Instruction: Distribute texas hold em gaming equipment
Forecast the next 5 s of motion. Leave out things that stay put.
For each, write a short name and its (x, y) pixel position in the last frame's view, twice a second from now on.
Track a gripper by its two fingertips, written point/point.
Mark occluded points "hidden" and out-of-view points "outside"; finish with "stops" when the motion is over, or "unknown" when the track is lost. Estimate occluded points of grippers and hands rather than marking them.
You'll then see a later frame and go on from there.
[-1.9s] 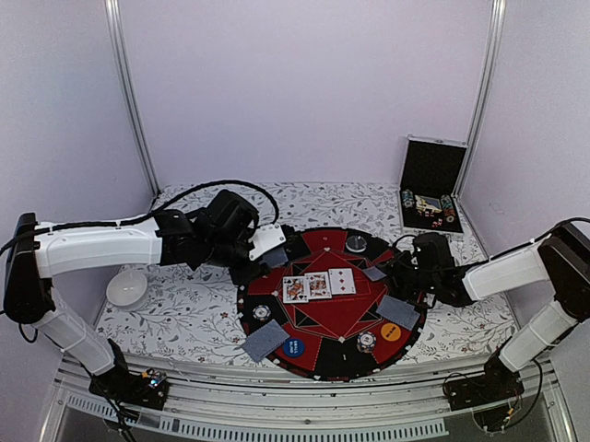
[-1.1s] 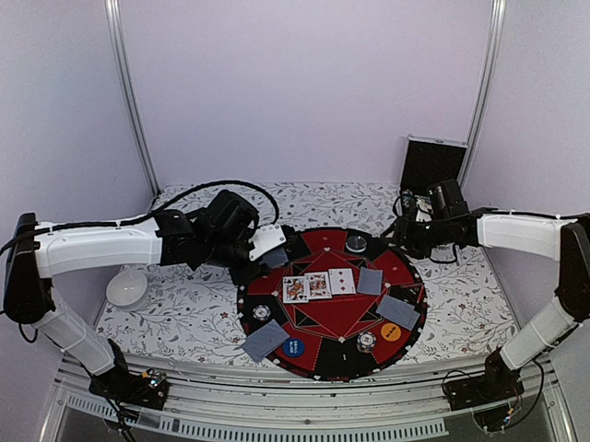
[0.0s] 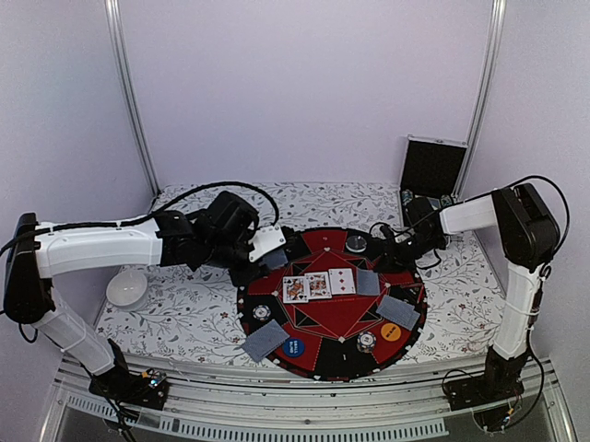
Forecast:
blue-backed playing card: (274, 257) (273, 258) (273, 258) (272, 257) (270, 255) (269, 254) (271, 254) (275, 252) (281, 250) (304, 211) (382, 230)
robot's right gripper: (375, 270)/(376, 270) (373, 267)/(373, 268) (367, 263)/(376, 264) (325, 215)/(342, 208) (279, 247)/(292, 241) (270, 246)/(286, 240) (278, 245)/(297, 236) (281, 241)/(288, 237) (288, 236)/(289, 235) (311, 206)/(312, 206) (395, 215)/(396, 215)

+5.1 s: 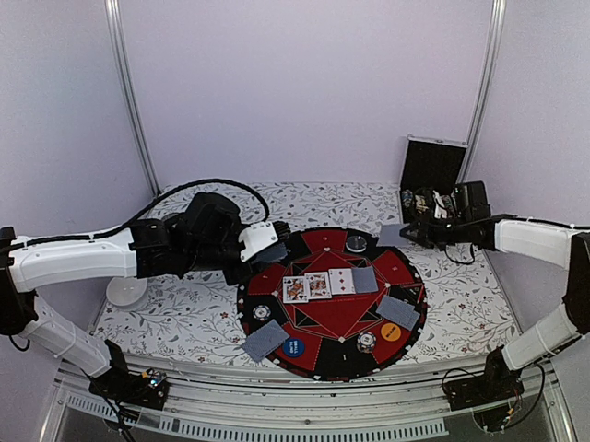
blue-backed playing card: (395, 235) (395, 250) (395, 262) (395, 265) (394, 267) (394, 269) (392, 270) (390, 269) (388, 272) stops
robot's right gripper: (400, 232)/(400, 233) (405, 254)/(405, 255) (400, 250)/(408, 271) (411, 211)/(432, 229) (406, 218)/(419, 219) (401, 263)/(411, 264) (397, 263)/(400, 263) (396, 262)/(397, 262) (397, 267)/(397, 267) (394, 261)/(394, 262) (394, 266)/(395, 266)

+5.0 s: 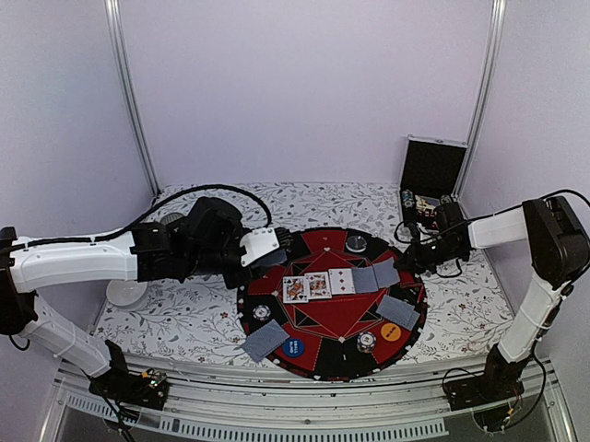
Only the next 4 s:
blue-backed card deck: (270, 258) (270, 258) (269, 257) (237, 247) (216, 262) stops
robot's left gripper: (261, 247)/(268, 269) (260, 247)/(268, 269) (258, 248)/(267, 269) (225, 248)/(239, 258) (209, 256)/(229, 264) (202, 248)/(231, 258) (159, 223)/(194, 228) (126, 238)/(161, 237) (121, 232)/(154, 228)
robot's right gripper: (395, 266)/(395, 266) (392, 266)/(399, 270) (394, 231)/(419, 238) (405, 224)/(431, 227) (408, 226)/(435, 226) (412, 220)/(438, 220) (451, 221)/(480, 223) (460, 241)/(492, 243) (443, 229)/(474, 225)

